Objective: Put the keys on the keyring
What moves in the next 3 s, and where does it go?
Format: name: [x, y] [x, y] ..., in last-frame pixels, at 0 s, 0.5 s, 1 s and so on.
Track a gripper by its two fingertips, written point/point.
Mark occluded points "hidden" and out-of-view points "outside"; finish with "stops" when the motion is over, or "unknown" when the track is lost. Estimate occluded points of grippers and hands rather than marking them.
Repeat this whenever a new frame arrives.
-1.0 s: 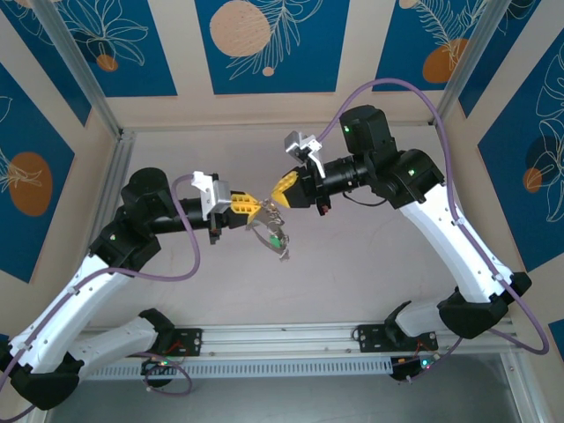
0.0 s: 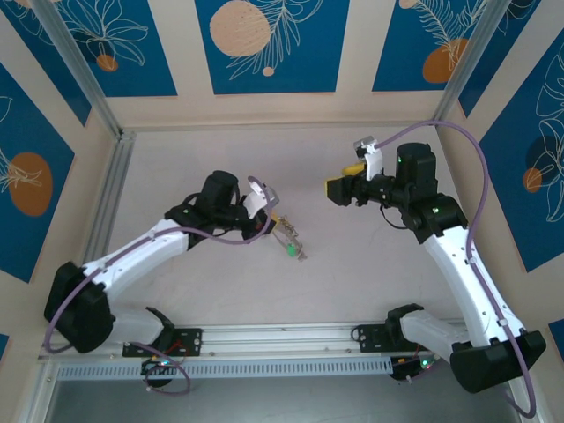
metal keyring with green-tagged keys: [285, 236] [283, 230] [280, 223] stops
robot's left gripper: [279, 222]/[279, 222] [288, 208]/[288, 208] [276, 204]/[288, 212] [203, 192]/[233, 196] [162, 200]/[195, 199] stops
robot's right gripper: [324, 182]/[341, 172] [333, 181]/[354, 174] [343, 180]/[372, 176] [358, 200]/[388, 201] [364, 199]/[392, 203] [357, 200]/[385, 201] [357, 197]/[385, 197]

